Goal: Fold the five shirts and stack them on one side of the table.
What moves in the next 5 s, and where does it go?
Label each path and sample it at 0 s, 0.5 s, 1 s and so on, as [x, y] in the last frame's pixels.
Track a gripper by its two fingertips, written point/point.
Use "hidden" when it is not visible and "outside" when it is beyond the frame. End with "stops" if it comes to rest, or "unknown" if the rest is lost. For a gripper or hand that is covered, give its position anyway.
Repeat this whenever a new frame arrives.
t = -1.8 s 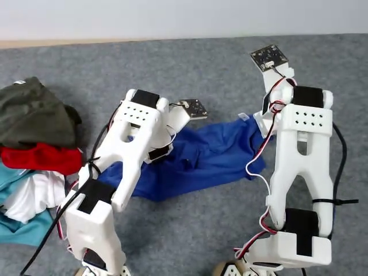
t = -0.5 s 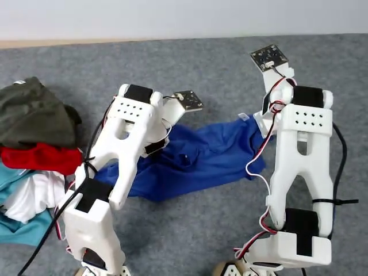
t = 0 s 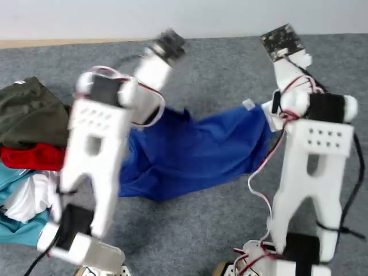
blue shirt: [183, 152] [161, 101] [166, 122] [173, 158] [179, 175] [184, 164] [189, 150] [190, 124] [191, 125] [189, 143] [187, 151]
left gripper: [129, 124]/[133, 126] [49, 28]/[55, 28] [8, 55]/[13, 56] [0, 121]/[4, 123] [21, 129]/[26, 130] [70, 72]/[76, 72] [97, 58]/[102, 59] [102, 34]/[106, 35] [101, 51]/[106, 53] [102, 95]/[106, 98] [117, 157]/[121, 159]
right gripper: [268, 115]/[272, 113] [309, 82]/[314, 79] [352, 81]/[358, 78] [359, 115]/[365, 113] [334, 135]/[340, 133] [290, 115]/[295, 113] [275, 86]/[279, 85] [269, 54]/[274, 53] [266, 64]/[271, 63] [267, 104]/[272, 103] [266, 130]/[270, 129]

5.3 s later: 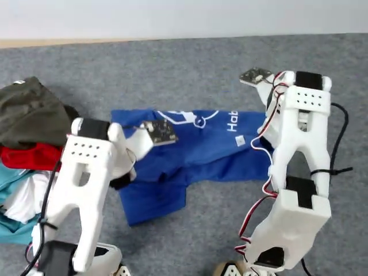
left gripper: [117, 183]/[121, 185] [118, 202]/[122, 204] [131, 213]/[136, 214] [125, 194]/[125, 189] [117, 156]/[108, 148] [124, 136]/[109, 129] [126, 137]/[113, 132] [126, 133]/[116, 130] [134, 122]/[124, 120] [150, 132]/[144, 130] [153, 139]/[148, 137]
right gripper: [266, 143]/[270, 142] [275, 139]/[279, 139] [275, 139]/[279, 139] [280, 135]/[291, 132] [273, 130]/[288, 127] [250, 126]/[265, 123] [240, 122]/[254, 120] [243, 125]/[255, 123] [249, 119]/[261, 117] [244, 124]/[255, 122] [253, 124]/[262, 123]

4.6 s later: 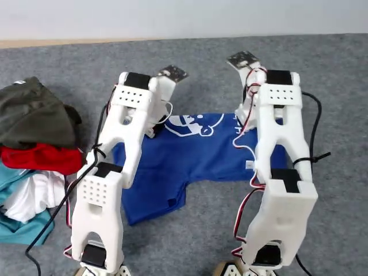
left gripper: [154, 136]/[148, 133] [153, 140]/[147, 138] [151, 144]/[146, 142] [151, 145]/[146, 143] [151, 145]/[146, 143] [151, 145]/[147, 143] [151, 145]/[147, 143] [151, 145]/[147, 143] [143, 143]/[138, 140] [122, 137]/[116, 135] [13, 158]/[7, 158]
right gripper: [243, 125]/[253, 124] [255, 124]/[264, 122] [268, 122]/[274, 121] [274, 121]/[280, 121] [279, 121]/[284, 121] [277, 124]/[283, 124] [269, 124]/[274, 124] [267, 115]/[272, 115] [266, 112]/[272, 112] [262, 118]/[268, 117] [217, 145]/[225, 141]

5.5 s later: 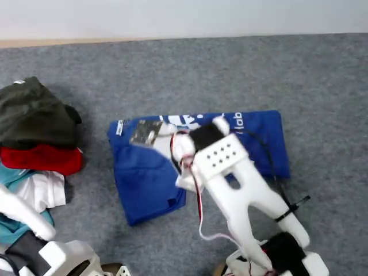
blue shirt: [189, 155] [189, 155] [189, 155] [189, 155] [189, 155] [189, 155] [190, 154] [195, 149] [197, 148] stops
right gripper: [189, 185]/[194, 175] [178, 198]/[183, 184] [168, 211]/[171, 194] [163, 218]/[166, 198] [159, 222]/[162, 201] [154, 215]/[157, 201] [152, 202]/[153, 197] [152, 169]/[153, 164] [153, 158]/[155, 153] [156, 148]/[158, 142] [150, 145]/[154, 138]

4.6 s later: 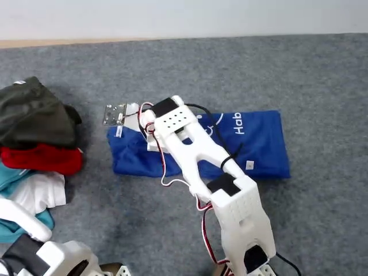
blue shirt: [199, 146] [199, 146] [199, 146] [199, 146] [199, 146] [199, 146] [199, 146] [199, 146] [199, 146] [199, 146] [209, 148]
left gripper: outside outside outside outside outside [4, 180]/[1, 177] [8, 171]/[3, 170] [20, 167]/[14, 167] stops
right gripper: [156, 145]/[159, 140] [149, 144]/[153, 137] [142, 143]/[148, 135] [145, 140]/[153, 132] [156, 136]/[164, 129] [175, 130]/[185, 124] [224, 121]/[239, 118] [256, 136]/[275, 135] [267, 144]/[289, 147] [265, 147]/[283, 149] [278, 149]/[286, 150]

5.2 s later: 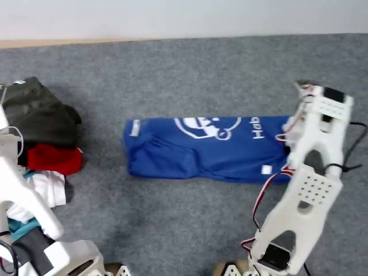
blue shirt: [216, 148] [230, 151] [219, 150] [201, 148] [194, 147] [191, 147] stops
left gripper: [21, 166]/[15, 166] [28, 157]/[23, 157] [35, 153]/[29, 153] [39, 152]/[34, 152] stops
right gripper: [287, 150]/[292, 151] [298, 151]/[302, 153] [260, 132]/[265, 133] [203, 131]/[207, 130] [177, 136]/[181, 134] [160, 139]/[166, 136] [149, 138]/[162, 131] [159, 153]/[170, 147] [168, 167]/[175, 163] [153, 165]/[160, 161] [152, 173]/[158, 170]

